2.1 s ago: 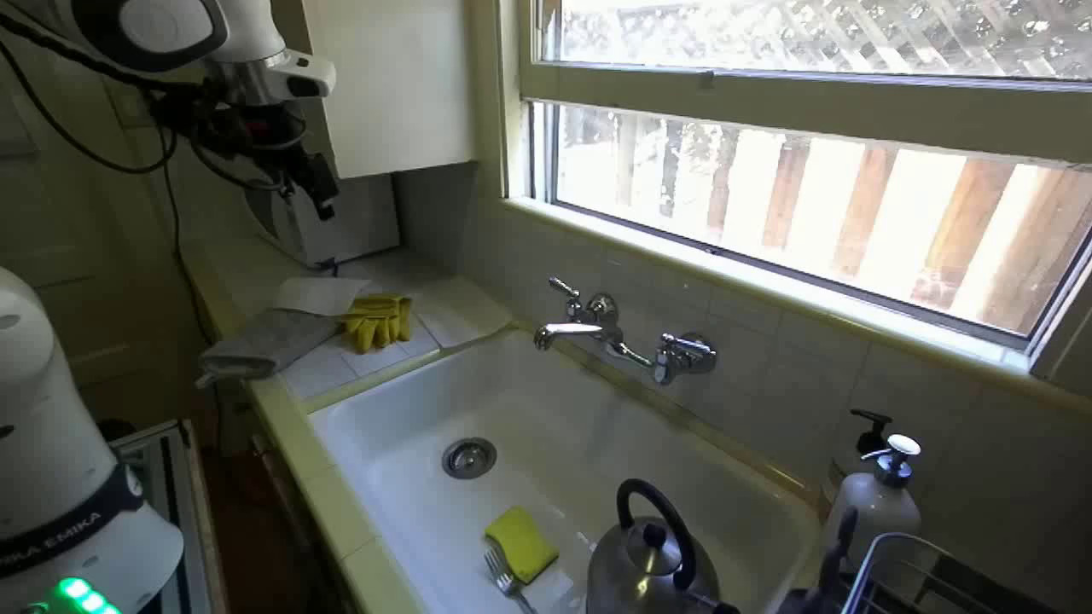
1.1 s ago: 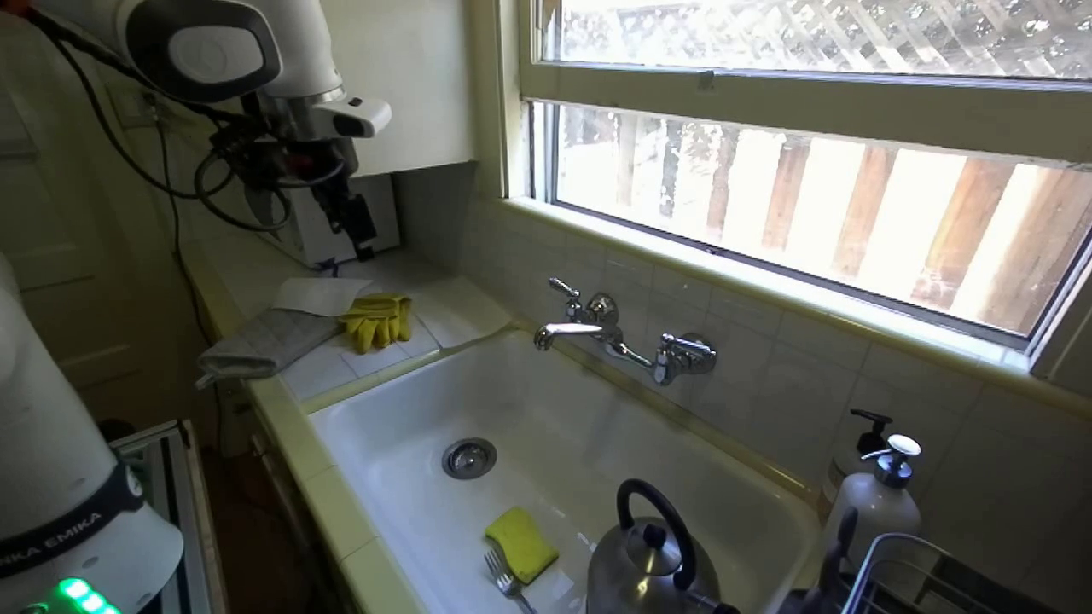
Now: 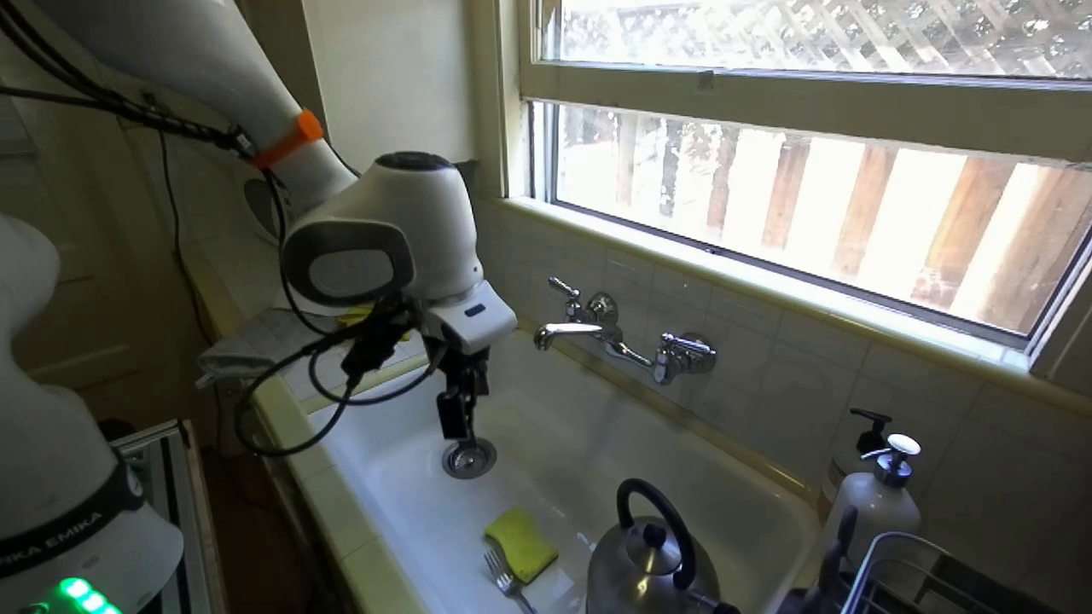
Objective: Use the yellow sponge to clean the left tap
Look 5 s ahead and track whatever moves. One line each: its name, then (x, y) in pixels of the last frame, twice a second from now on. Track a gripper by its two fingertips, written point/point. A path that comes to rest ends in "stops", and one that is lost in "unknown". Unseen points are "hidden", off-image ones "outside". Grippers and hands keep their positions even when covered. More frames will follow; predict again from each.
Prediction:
gripper: (469, 443)/(480, 395) (463, 510)/(487, 458) (464, 513)/(488, 460) (495, 514)/(514, 463) (514, 530)/(524, 480) (517, 553)/(525, 503) (522, 561)/(528, 512) (529, 557)/(531, 523) (533, 544)/(534, 536) (534, 539)/(534, 537) (538, 546)/(540, 515)

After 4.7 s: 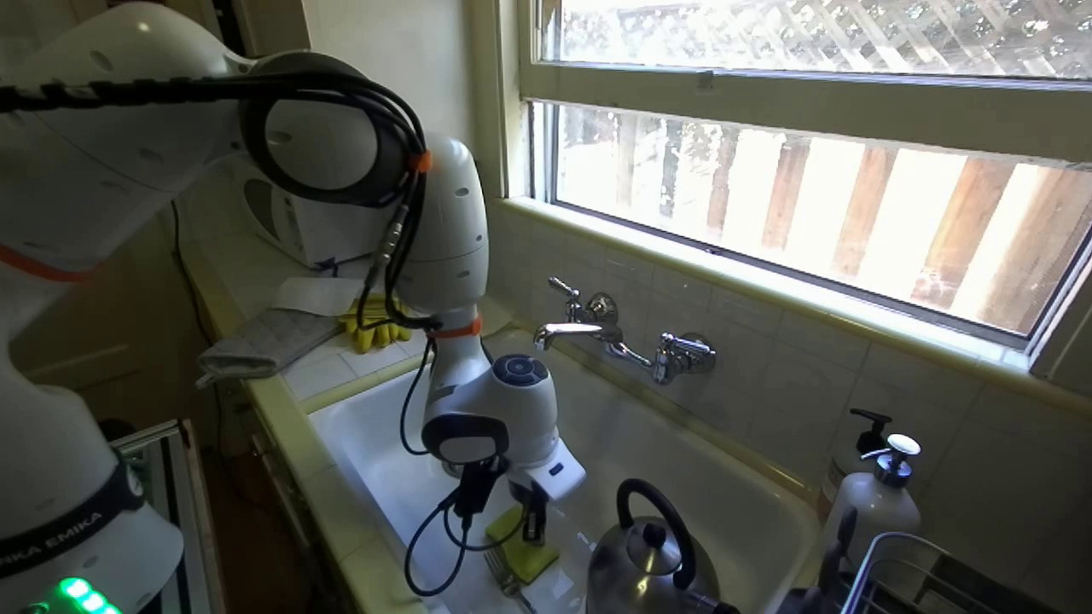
gripper: (538, 541)/(539, 526) (534, 552)/(536, 510) (528, 558)/(529, 513) (532, 547)/(532, 528) (534, 534)/(534, 531) (533, 530)/(533, 527) (535, 522)/(535, 516) (532, 543)/(534, 508) (537, 564)/(542, 515) (540, 564)/(544, 527) (546, 541)/(547, 531)

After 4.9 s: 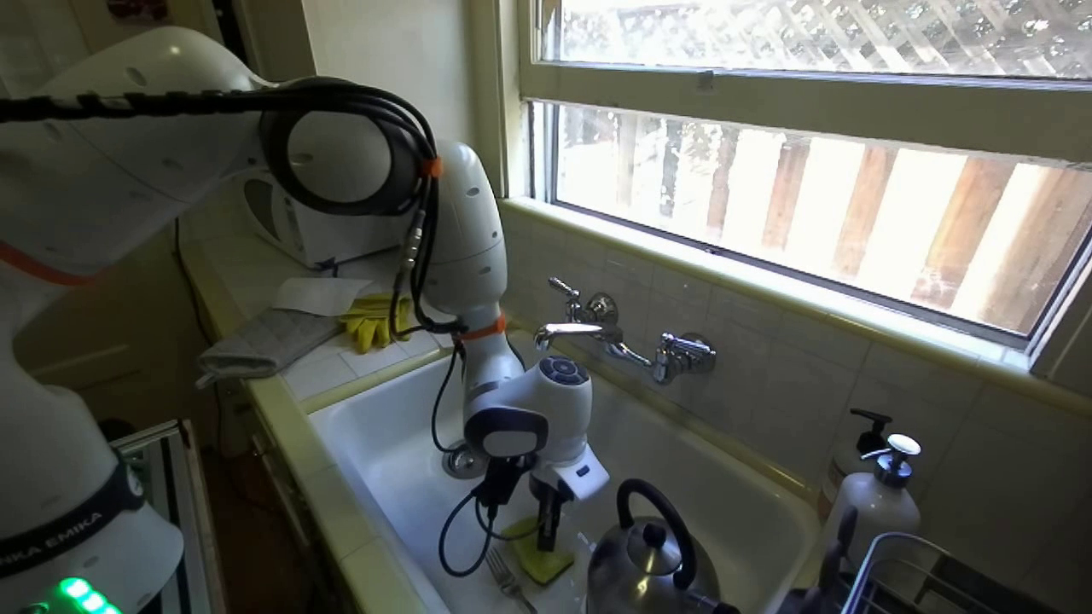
yellow sponge: (537, 551) (539, 553) (532, 568) stops
gripper: (545, 544)/(547, 530) (547, 535)/(547, 532) (543, 553)/(548, 532) (526, 577)/(543, 531) (518, 586)/(539, 541) (516, 583)/(536, 539) (519, 579)/(535, 547) (530, 555)/(533, 550) (535, 530)/(535, 530) (534, 519)/(534, 519) (532, 540)/(540, 518)

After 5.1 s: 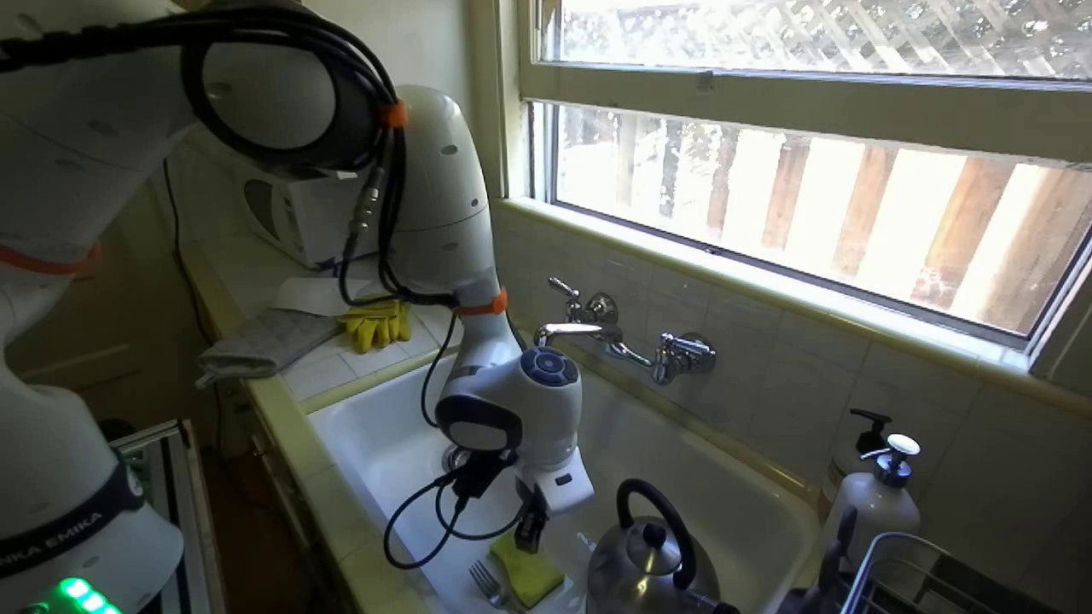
yellow sponge: (527, 570) (527, 570) (527, 570) (527, 569) (527, 566) (526, 565) (526, 554) (529, 531) (531, 501) (522, 461) (518, 400)
gripper: (531, 547)/(541, 518) (527, 578)/(540, 529) (536, 576)/(545, 530) (532, 579)/(538, 540) (541, 565)/(543, 551) (541, 557)/(542, 556) (540, 544)/(540, 542) (543, 520)/(544, 519) (550, 489)/(551, 487) (533, 460)/(534, 458) (523, 404)/(524, 402)

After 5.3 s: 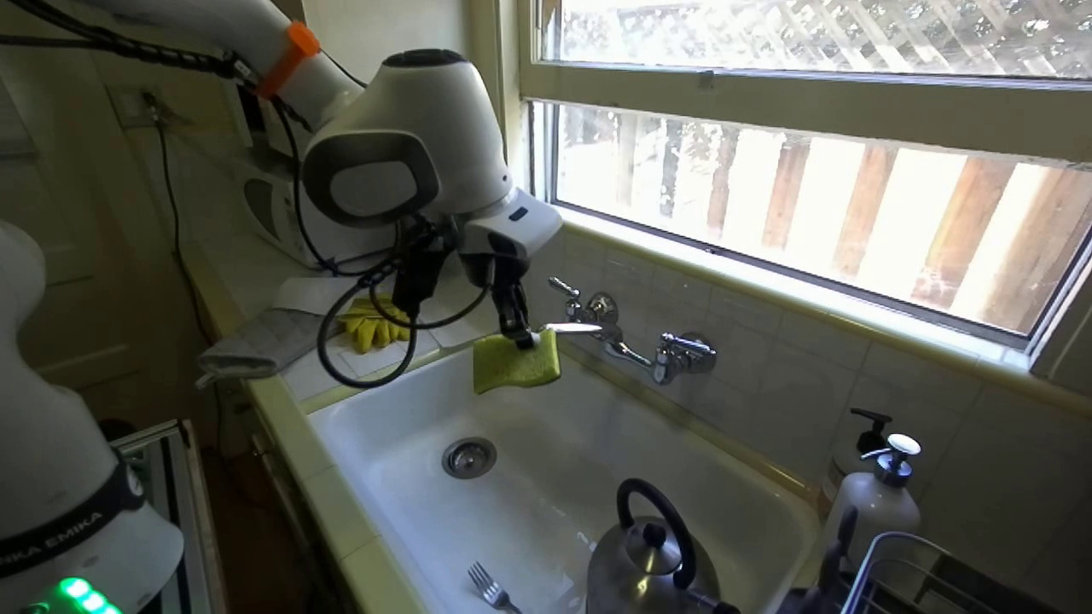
yellow sponge: (515, 360) (514, 303) (521, 281) (526, 281) (536, 280) (545, 279) (555, 280) (560, 284) (554, 281) stops
gripper: (526, 347)/(526, 346) (521, 284)/(520, 283) (526, 268)/(525, 267) (529, 266)/(528, 265) (535, 258)/(534, 258) (546, 259)/(545, 259) (556, 264)/(554, 263) (558, 268)/(557, 267) (552, 267)/(551, 267) (555, 271)/(554, 270) (564, 277)/(563, 277)

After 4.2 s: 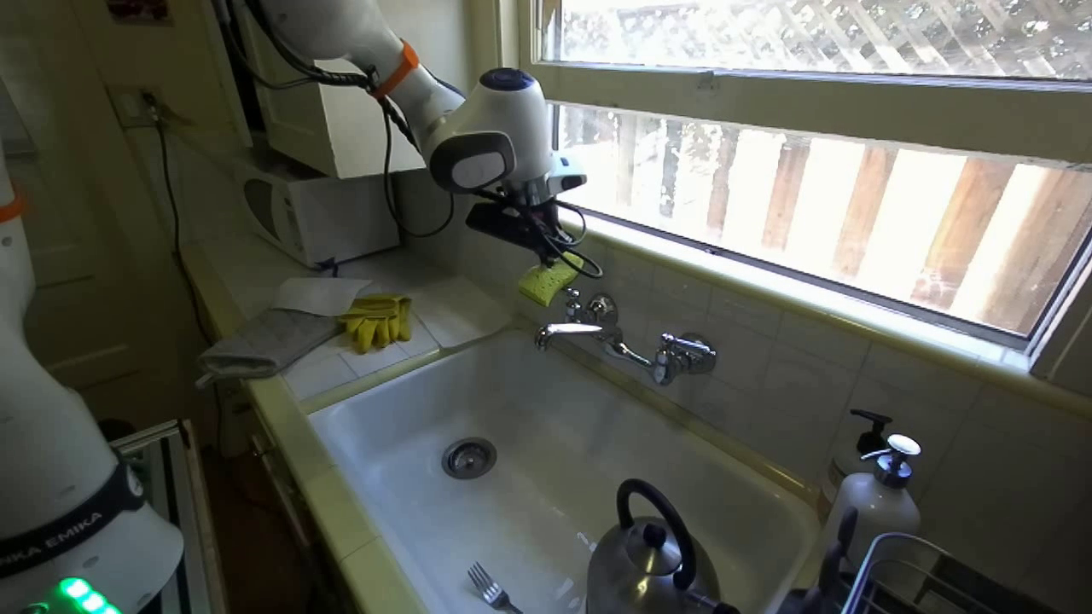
gripper: (548, 266)/(547, 266) (564, 276)/(563, 276) (557, 274)/(556, 274) (546, 269)/(544, 269) (560, 278)/(559, 278) (544, 271)/(543, 271) (542, 271)/(541, 270) (562, 280)/(561, 280) (543, 271)/(542, 271) (541, 271)/(540, 271) (567, 284)/(566, 284)

